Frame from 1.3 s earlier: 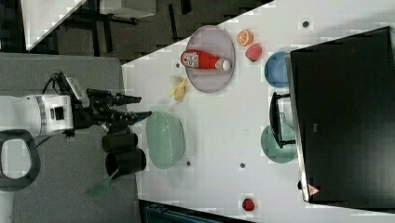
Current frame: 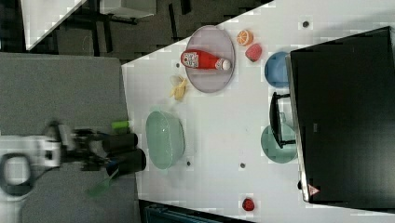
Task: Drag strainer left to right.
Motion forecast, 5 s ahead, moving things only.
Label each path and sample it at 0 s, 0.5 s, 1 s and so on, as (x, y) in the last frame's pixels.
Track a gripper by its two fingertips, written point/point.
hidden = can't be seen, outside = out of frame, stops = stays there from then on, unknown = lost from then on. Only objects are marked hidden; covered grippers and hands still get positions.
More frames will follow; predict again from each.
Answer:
green oval strainer: (165, 139) (165, 139) (165, 139) (169, 138) (175, 137) (182, 136) (193, 135) (207, 134) (222, 133) (233, 135) (237, 136)
robot gripper: (109, 137)/(118, 161) (134, 134)/(140, 157) (159, 131)/(162, 152) (173, 128)/(175, 149) (180, 125)/(182, 149) (187, 123)/(189, 149) (200, 120)/(201, 148) (216, 117)/(217, 147) (232, 115)/(233, 147) (246, 117)/(246, 149) (251, 116)/(252, 146)

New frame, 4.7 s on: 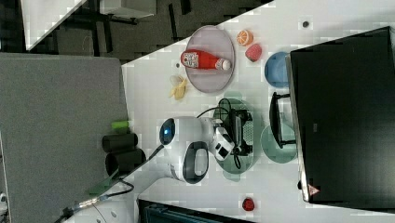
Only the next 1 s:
robot gripper: (252, 118)/(252, 151) (227, 116)/(232, 145) (162, 117)/(174, 144)

